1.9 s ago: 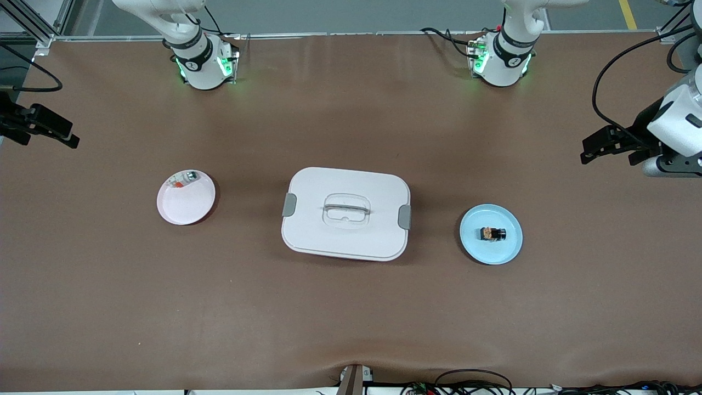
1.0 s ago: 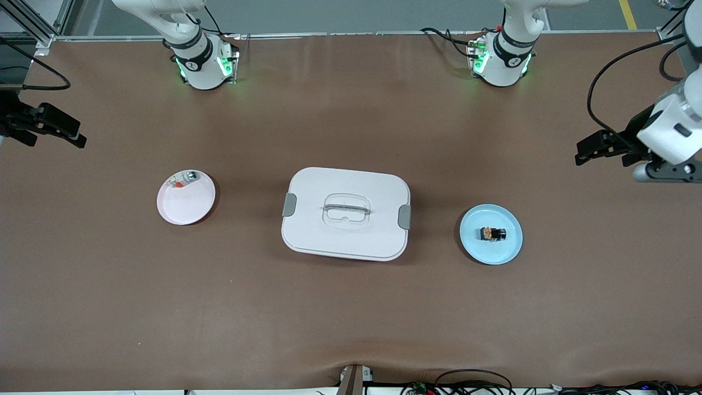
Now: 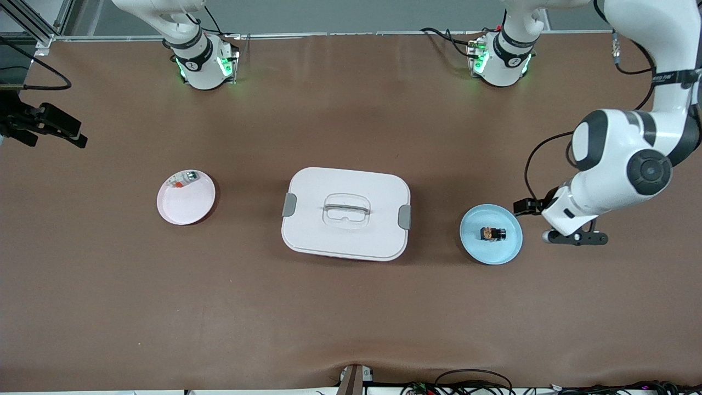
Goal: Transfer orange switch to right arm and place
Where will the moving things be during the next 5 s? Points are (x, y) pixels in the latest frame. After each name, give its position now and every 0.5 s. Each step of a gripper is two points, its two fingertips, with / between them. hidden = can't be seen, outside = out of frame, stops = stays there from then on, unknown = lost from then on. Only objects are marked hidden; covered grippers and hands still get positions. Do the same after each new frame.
orange and black switch: (494, 234) (494, 234) (494, 234) (494, 234) (494, 234) (494, 234) (494, 234) (495, 228) (502, 208) (509, 187) (486, 172)
robot's left gripper: (517, 213)/(551, 215) (494, 231)/(525, 231) (484, 238)/(514, 237) (481, 238)/(510, 235) (482, 233)/(511, 231) (480, 235)/(509, 233) (483, 235)/(504, 234) (483, 236)/(504, 235) (501, 214)/(525, 212) (510, 188)/(536, 184) (478, 173)/(502, 164)

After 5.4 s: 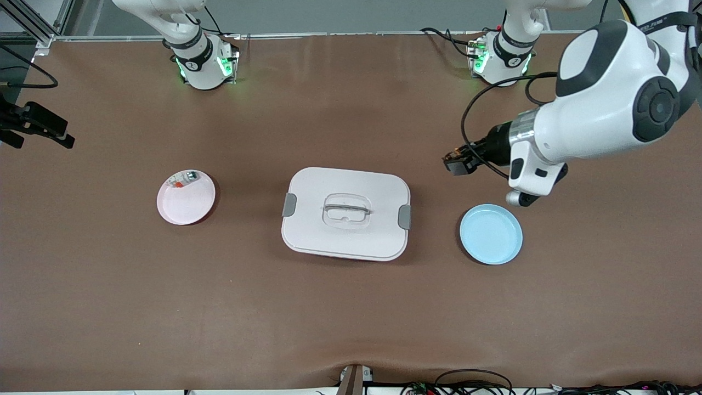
orange and black switch: (453, 161) (427, 161) (388, 157) (348, 153) (328, 148) (316, 143) (310, 139) stops
robot's left gripper: (445, 164)/(467, 149) (421, 168)/(439, 147) (375, 167)/(387, 142) (345, 163)/(351, 136) (324, 161)/(328, 134) (312, 155)/(316, 128) (308, 151)/(312, 124) stops
robot's right gripper: (23, 144)/(70, 144) (25, 142)/(71, 143) (101, 141)/(132, 140) (192, 153)/(211, 150) (258, 141)/(282, 131) (269, 150)/(297, 134) (283, 150)/(311, 134) (291, 146)/(320, 130) (296, 146)/(321, 132) (309, 140)/(320, 135) (309, 140)/(320, 135)

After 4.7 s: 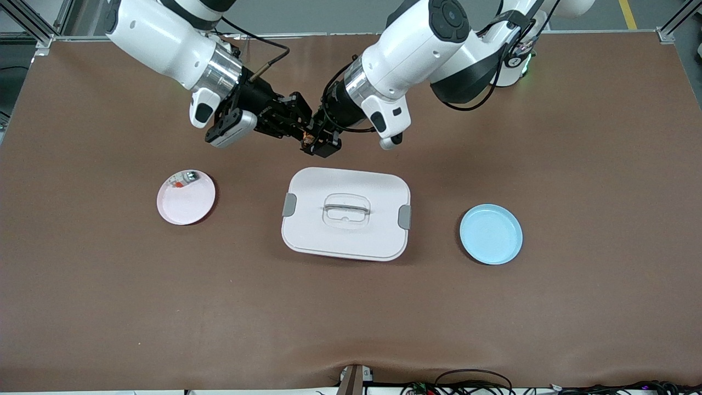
orange and black switch: (310, 139) (310, 140) (301, 143) (277, 150) (254, 157) (230, 166) (205, 174) (181, 183) (183, 191) (186, 198) (188, 198)
robot's left gripper: (307, 151)/(312, 124) (307, 151)/(312, 124) (308, 153)/(314, 117) (325, 167)/(333, 133) (397, 172)/(415, 142) (475, 190)/(499, 167) (532, 204)/(562, 187) (566, 194)/(602, 182) (600, 182)/(638, 174) (616, 166)/(657, 161) (577, 155)/(620, 147)
robot's right gripper: (309, 140)/(320, 135) (309, 140)/(320, 135) (309, 141)/(320, 137) (306, 147)/(317, 138) (255, 161)/(264, 150) (201, 167)/(207, 155) (172, 182)/(176, 170) (174, 190)/(178, 179) (177, 197)/(180, 186) (182, 204)/(186, 194) (184, 203)/(187, 194)

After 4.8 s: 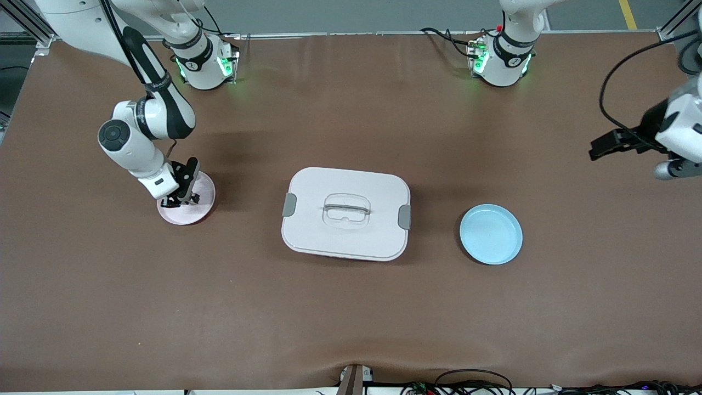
robot's left gripper: (594, 157)/(636, 150) (575, 153)/(619, 146) (577, 161)/(621, 161) (584, 166)/(627, 165) (579, 167)/(624, 166) (586, 167)/(632, 167) (599, 166)/(645, 166) (590, 163)/(637, 164) (587, 154)/(635, 156) stops
robot's right gripper: (184, 203)/(187, 194) (185, 202)/(188, 193) (181, 208)/(189, 186) (181, 207)/(190, 181) (174, 200)/(184, 173) (149, 185)/(166, 158) (112, 158)/(144, 139) (93, 148)/(132, 142) (59, 141)/(102, 143) (36, 142)/(81, 145) (14, 138)/(56, 144)

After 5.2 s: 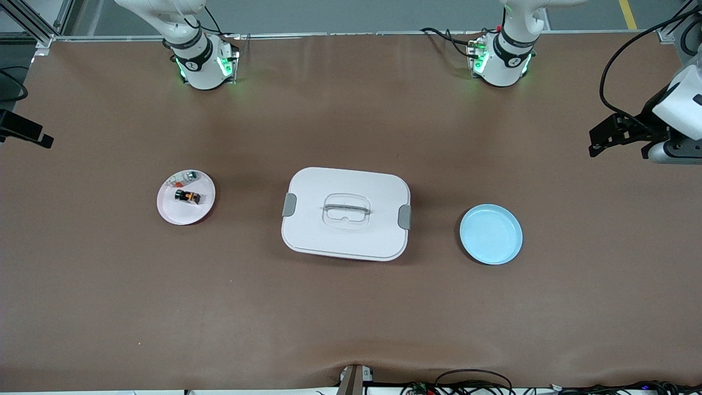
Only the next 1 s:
robot's right gripper: (7, 137)/(50, 143) (14, 128)/(57, 132) (30, 128)/(73, 130)

